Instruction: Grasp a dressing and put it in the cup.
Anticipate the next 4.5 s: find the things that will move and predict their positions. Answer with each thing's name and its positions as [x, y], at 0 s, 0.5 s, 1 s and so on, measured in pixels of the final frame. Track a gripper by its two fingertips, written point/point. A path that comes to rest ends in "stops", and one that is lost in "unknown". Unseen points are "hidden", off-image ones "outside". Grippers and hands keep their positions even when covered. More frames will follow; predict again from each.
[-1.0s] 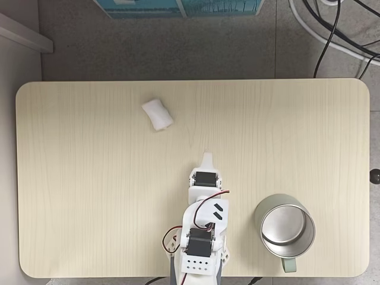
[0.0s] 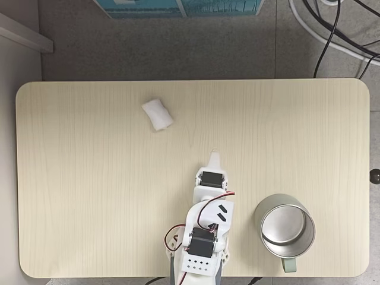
white folded gauze dressing: [157, 115] [157, 115] [157, 115] hidden hidden [156, 108] [186, 117] [259, 156] [290, 205] [282, 225]
white robot gripper: [215, 152]/[215, 149] [214, 139]/[221, 138] [178, 111]/[207, 120] [150, 118]/[176, 114] [147, 114]/[167, 108] [150, 106]/[164, 101] [187, 110]/[199, 107] [264, 149]/[274, 152] [295, 200]/[304, 204] [290, 216]/[302, 221]

